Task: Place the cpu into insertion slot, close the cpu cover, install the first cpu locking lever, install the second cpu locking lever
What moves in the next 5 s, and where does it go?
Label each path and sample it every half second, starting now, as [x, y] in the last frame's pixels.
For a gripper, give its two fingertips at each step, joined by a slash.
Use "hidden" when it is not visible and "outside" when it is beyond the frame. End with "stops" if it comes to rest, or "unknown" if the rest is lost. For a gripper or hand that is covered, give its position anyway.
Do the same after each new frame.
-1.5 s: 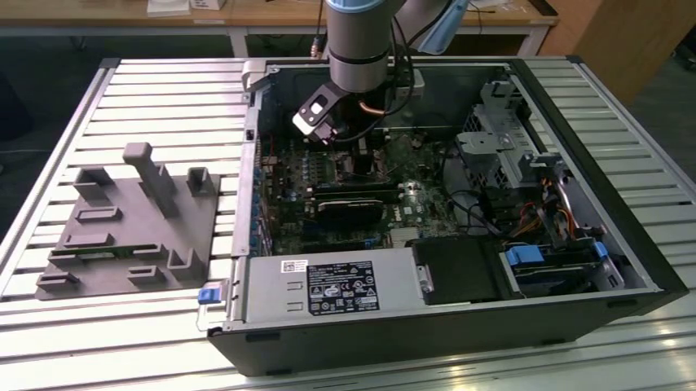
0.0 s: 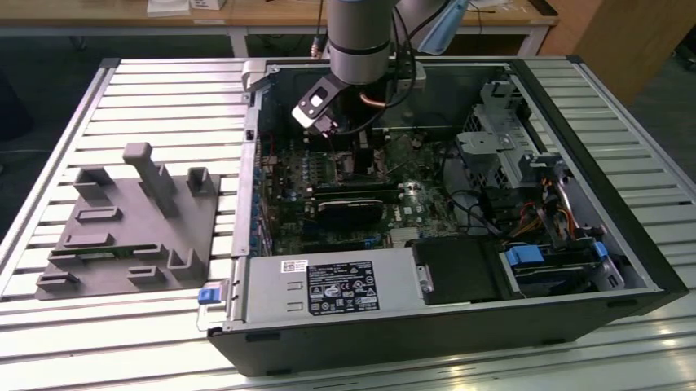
gripper: [360, 179]/[357, 157] [360, 177]/[357, 159] [359, 174]/[358, 163] [359, 169]/[358, 167] stops

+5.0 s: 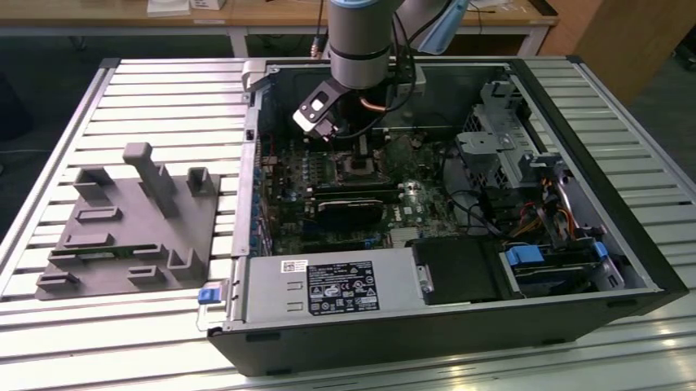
gripper: [359, 171]/[359, 171] [359, 169]/[359, 168] [360, 164]/[360, 164] [361, 160]/[361, 160] [362, 154]/[362, 154] [363, 149]/[363, 149] stops

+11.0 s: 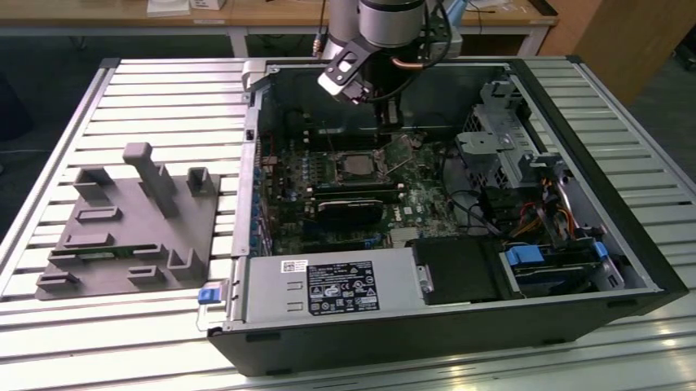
gripper: [383, 148]/[383, 148] [384, 148]/[384, 147] [385, 148]/[385, 147] [388, 147]/[388, 147] [394, 147]/[393, 147] [399, 147]/[399, 147] [404, 146]/[404, 146] [409, 146]/[409, 146] [413, 146]/[413, 146] [417, 146]/[417, 146] [421, 146]/[421, 145]

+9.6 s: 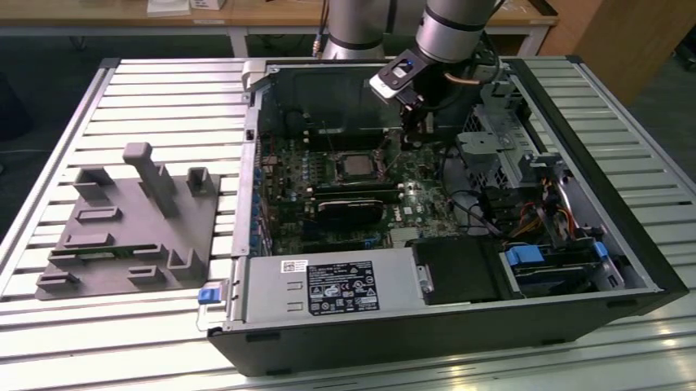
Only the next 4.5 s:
metal cpu cover: [388, 150] [384, 150] [377, 151] [365, 154] [358, 165] stops
gripper: [402, 155]/[401, 155] [395, 155]/[395, 155] [390, 155]/[389, 155] [386, 156]/[386, 155] [384, 156]/[384, 156] [382, 156]/[382, 156] [379, 157]/[379, 157] [376, 159]/[376, 159] [371, 161]/[371, 161] [368, 162]/[368, 162]

